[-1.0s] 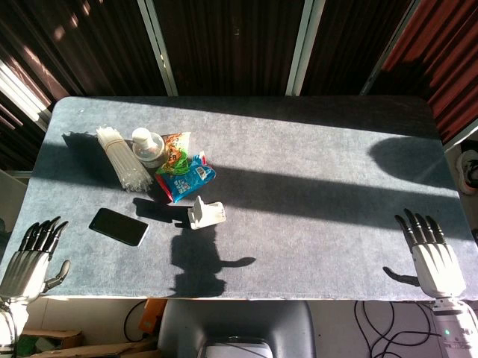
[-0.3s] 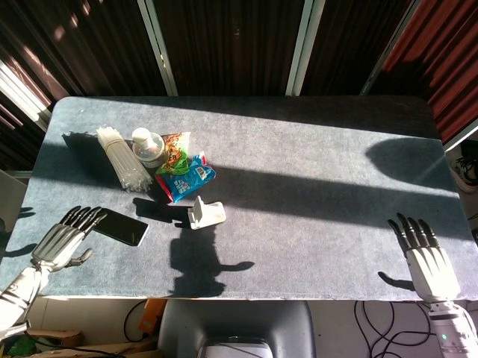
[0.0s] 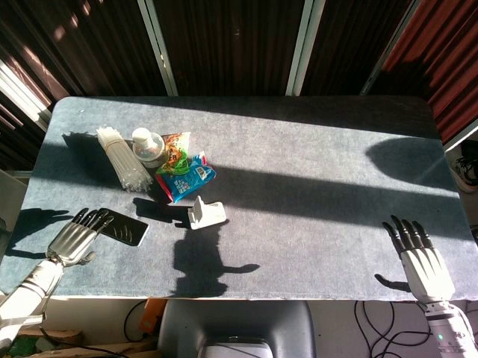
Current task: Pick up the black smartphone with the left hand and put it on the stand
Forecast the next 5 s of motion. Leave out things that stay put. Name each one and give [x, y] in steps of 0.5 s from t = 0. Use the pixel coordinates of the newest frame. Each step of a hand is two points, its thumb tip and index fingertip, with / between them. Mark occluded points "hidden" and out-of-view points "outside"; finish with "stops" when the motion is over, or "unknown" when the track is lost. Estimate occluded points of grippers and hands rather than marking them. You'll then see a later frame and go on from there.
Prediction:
black smartphone: [119, 227] [119, 227] [119, 227] [119, 226] [122, 223] [122, 222] [121, 219] [122, 208] [125, 202] [173, 202] [187, 195]
left robot hand: [94, 254]/[113, 218] [114, 248]/[132, 213] [119, 246]/[137, 213] [125, 243]/[142, 211] [131, 239]/[143, 213] [131, 238]/[140, 212] [131, 232]/[137, 204] [133, 216]/[129, 189] [131, 209]/[125, 183] [178, 211]/[168, 184] [193, 204]/[182, 178]

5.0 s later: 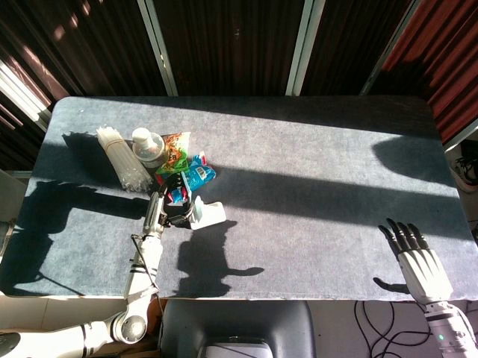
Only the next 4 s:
black smartphone: [187, 195] [188, 197] [192, 199] [195, 201] [197, 203] [199, 204] [201, 205] stops
left robot hand: [193, 204]/[182, 178] [195, 206]/[184, 181] [198, 209]/[188, 184] [200, 211]/[192, 187] [202, 212]/[194, 188] [203, 212]/[197, 188] [205, 213]/[200, 190] [206, 213]/[201, 189] [208, 214]/[194, 181]
right robot hand: [374, 280]/[379, 227] [374, 280]/[380, 227] [376, 280]/[383, 227] [378, 279]/[385, 227] [379, 279]/[386, 226] [380, 279]/[388, 225] stops

